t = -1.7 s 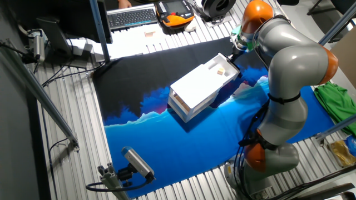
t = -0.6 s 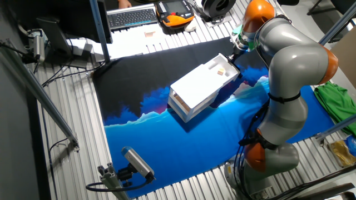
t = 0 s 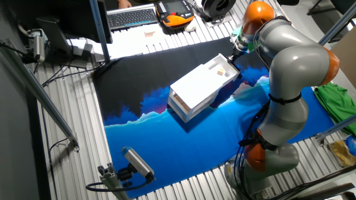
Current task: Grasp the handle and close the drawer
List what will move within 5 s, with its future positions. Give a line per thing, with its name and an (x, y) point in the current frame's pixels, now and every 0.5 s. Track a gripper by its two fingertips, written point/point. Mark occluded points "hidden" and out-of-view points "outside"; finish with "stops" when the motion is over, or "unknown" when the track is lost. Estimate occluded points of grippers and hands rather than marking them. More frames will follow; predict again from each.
white drawer with black handle: (219, 73) (218, 73) (218, 73) (217, 74) (216, 74) (214, 76) (214, 76) (213, 76) stops
gripper: (230, 62)/(230, 61) (229, 62)/(230, 62) (230, 62)/(230, 61) (228, 63)/(229, 63) (227, 63)/(228, 63) (226, 64)/(227, 64) (226, 65)/(227, 64) (226, 65)/(226, 64) (225, 65)/(226, 65) stops

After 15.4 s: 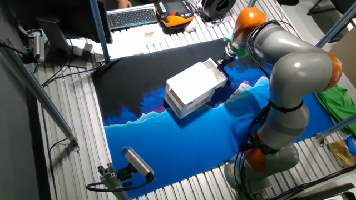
gripper: (220, 67)/(221, 66) (219, 67)/(221, 66) (219, 66)/(223, 64) (223, 63)/(226, 62) (232, 57)/(232, 57) stops

